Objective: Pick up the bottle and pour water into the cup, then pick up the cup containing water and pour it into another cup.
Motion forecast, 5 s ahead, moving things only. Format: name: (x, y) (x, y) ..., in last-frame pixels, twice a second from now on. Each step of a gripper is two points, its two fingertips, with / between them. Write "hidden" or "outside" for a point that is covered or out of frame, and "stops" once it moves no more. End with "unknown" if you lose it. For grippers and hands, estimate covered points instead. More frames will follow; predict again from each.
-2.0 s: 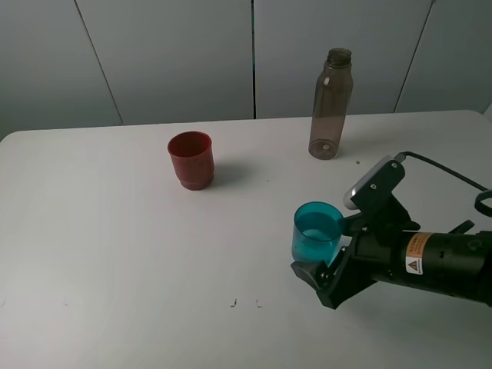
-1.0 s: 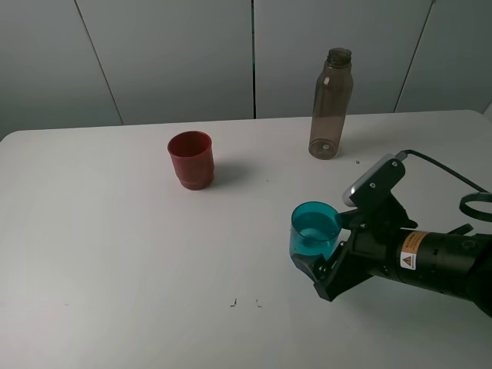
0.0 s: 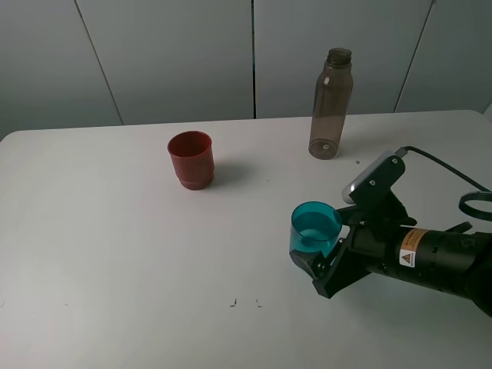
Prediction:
black robot gripper: (291, 253)/(334, 213) (290, 252)/(334, 213) (290, 251)/(334, 212) (288, 246)/(334, 208) (285, 237)/(332, 202) (284, 234)/(331, 202) (284, 240)/(330, 206) (282, 246)/(327, 210) (281, 249)/(324, 214) stops

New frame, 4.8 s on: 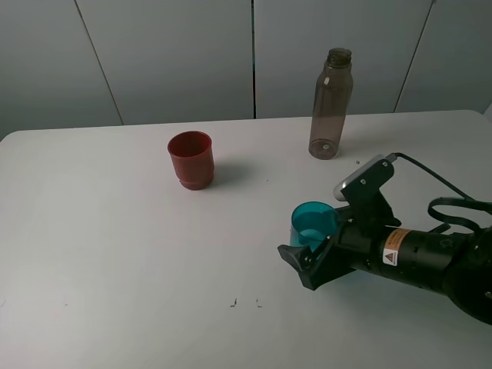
teal translucent cup: (315, 235) (315, 235) (315, 235) (314, 236) (314, 236) (309, 203) (286, 155) (265, 136) (244, 118) (225, 102) (219, 94)
black robot gripper: (278, 248)/(322, 214) (277, 246)/(321, 212) (275, 245)/(319, 211) (281, 240)/(314, 217) (281, 240)/(314, 217) (277, 208)/(310, 187) (265, 152)/(296, 139) (243, 129)/(274, 120) (221, 109)/(252, 104) (201, 92)/(231, 90) (196, 90)/(225, 84)

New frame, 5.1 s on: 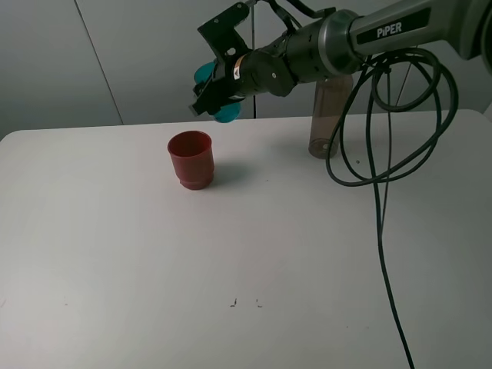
teal translucent cup: (218, 92) (217, 89) (214, 84) (212, 85) (211, 89) (211, 88) (211, 85) (211, 82) (211, 81) stops
black robot gripper: (195, 90)/(224, 83) (196, 95)/(223, 77) (194, 95)/(218, 70) (195, 99)/(214, 68) (195, 105)/(210, 70) (198, 109)/(208, 67) (201, 110)/(206, 65) (205, 110)/(204, 61) (207, 111)/(202, 60) (208, 111)/(199, 59) (211, 111)/(196, 59)

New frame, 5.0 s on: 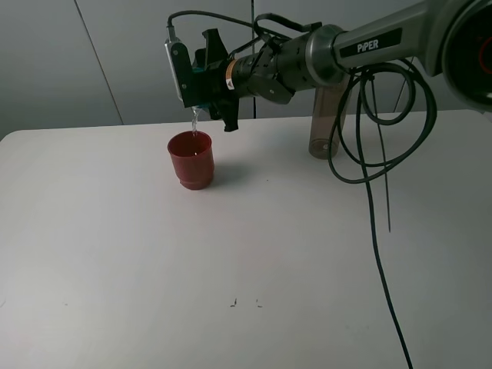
teal translucent cup: (208, 78) (203, 80) (201, 80) (199, 79) (198, 78) (197, 79) (194, 80) (194, 82) (204, 75) (219, 62) (260, 89)
black robot gripper: (211, 111)/(196, 59) (207, 113)/(190, 61) (208, 113)/(187, 61) (211, 112)/(182, 61) (213, 109)/(178, 64) (216, 106)/(174, 67) (215, 106)/(169, 70) (203, 105)/(178, 68) (187, 85)/(205, 58) (193, 56)/(225, 50) (236, 75)/(269, 75)

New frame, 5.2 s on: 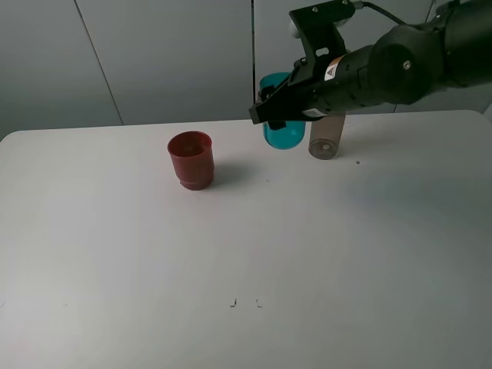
teal translucent cup: (283, 111) (314, 136) (320, 158) (320, 164) stops
black robot gripper: (261, 95)/(293, 95) (290, 129)/(324, 122) (298, 152)/(330, 144) (298, 157)/(329, 149) (297, 163)/(337, 146) (299, 170)/(349, 142) (383, 175)/(436, 145) outside outside outside outside

